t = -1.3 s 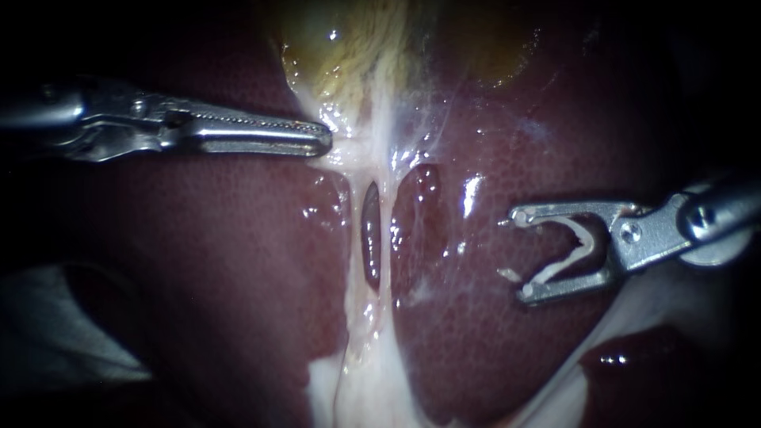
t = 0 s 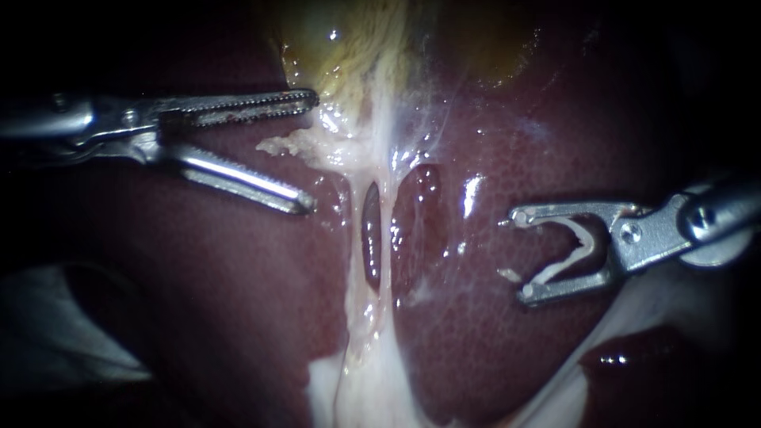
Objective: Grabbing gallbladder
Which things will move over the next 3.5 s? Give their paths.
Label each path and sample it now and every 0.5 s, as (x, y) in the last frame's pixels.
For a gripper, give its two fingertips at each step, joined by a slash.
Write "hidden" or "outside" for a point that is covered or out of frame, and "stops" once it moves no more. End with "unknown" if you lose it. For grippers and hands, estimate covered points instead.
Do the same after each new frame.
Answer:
left gripper: (316, 97)/(310, 206) (286, 101)/(278, 207) (288, 108)/(277, 209) (306, 116)/(297, 211) (315, 129)/(312, 204) (318, 143)/(320, 185) (313, 149)/(316, 161) (297, 141)/(297, 151)

